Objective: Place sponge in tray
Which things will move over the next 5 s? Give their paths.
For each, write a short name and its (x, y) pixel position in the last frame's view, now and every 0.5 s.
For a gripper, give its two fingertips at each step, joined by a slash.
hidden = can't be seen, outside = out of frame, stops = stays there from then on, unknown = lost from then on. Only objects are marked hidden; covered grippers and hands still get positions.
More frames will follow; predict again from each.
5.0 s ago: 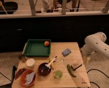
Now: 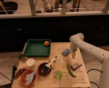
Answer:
robot's right gripper: (73, 58)/(70, 49) (72, 58)/(69, 49) (72, 58)/(69, 49) (71, 58)/(69, 49) (71, 57)/(69, 49) (71, 57)/(69, 48) (71, 57)/(69, 48) (71, 58)/(68, 49) (70, 58)/(66, 49) (69, 57)/(65, 50) (68, 55)/(67, 53)

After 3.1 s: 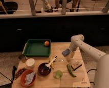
blue sponge: (66, 52) (66, 52) (66, 53) (66, 53) (66, 53) (64, 53) (62, 52) (61, 51) (59, 51) (57, 50) (55, 50)
robot's right gripper: (71, 57)/(69, 48) (71, 58)/(68, 49) (70, 58)/(66, 49) (69, 57)/(65, 50) (68, 55)/(67, 53) (68, 54)/(68, 54) (68, 54)/(68, 54) (69, 53)/(69, 53) (68, 52)/(68, 52) (66, 51)/(65, 51) (63, 50)/(62, 49)

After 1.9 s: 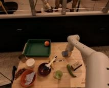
blue sponge: (66, 53) (64, 53) (63, 52) (61, 52) (59, 51) (57, 50) (56, 50) (54, 49) (52, 48) (50, 48) (49, 47)
robot's right gripper: (68, 55)/(67, 53) (68, 54)/(67, 54) (68, 54)/(68, 54) (69, 53)/(69, 53) (68, 53)/(68, 52) (66, 52)/(66, 51) (64, 50)/(64, 50) (61, 49)/(61, 49) (56, 48)/(56, 48) (53, 47)/(53, 47) (51, 47)/(50, 47)

